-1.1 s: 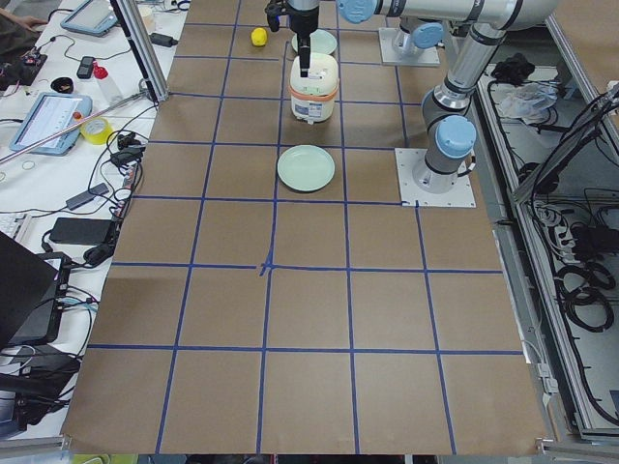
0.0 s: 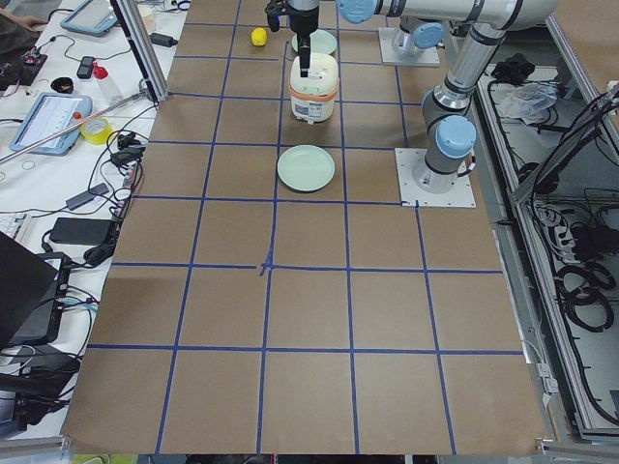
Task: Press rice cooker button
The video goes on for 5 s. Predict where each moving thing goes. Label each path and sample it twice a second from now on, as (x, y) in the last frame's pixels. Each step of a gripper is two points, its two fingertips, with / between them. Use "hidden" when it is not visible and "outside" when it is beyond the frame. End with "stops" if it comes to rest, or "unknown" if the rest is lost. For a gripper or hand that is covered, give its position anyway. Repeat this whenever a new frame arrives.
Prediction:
white rice cooker lid: (314, 72) (314, 72) (314, 72) (314, 72) (314, 72) (314, 72) (314, 72) (314, 72) (314, 69) (314, 61) (314, 59)
right gripper: outside outside outside outside (315, 31)/(303, 31) (316, 45)/(303, 45) (314, 48)/(305, 48) (312, 51)/(307, 51) (311, 46)/(309, 46) (311, 29)/(309, 29) (311, 16)/(309, 16)

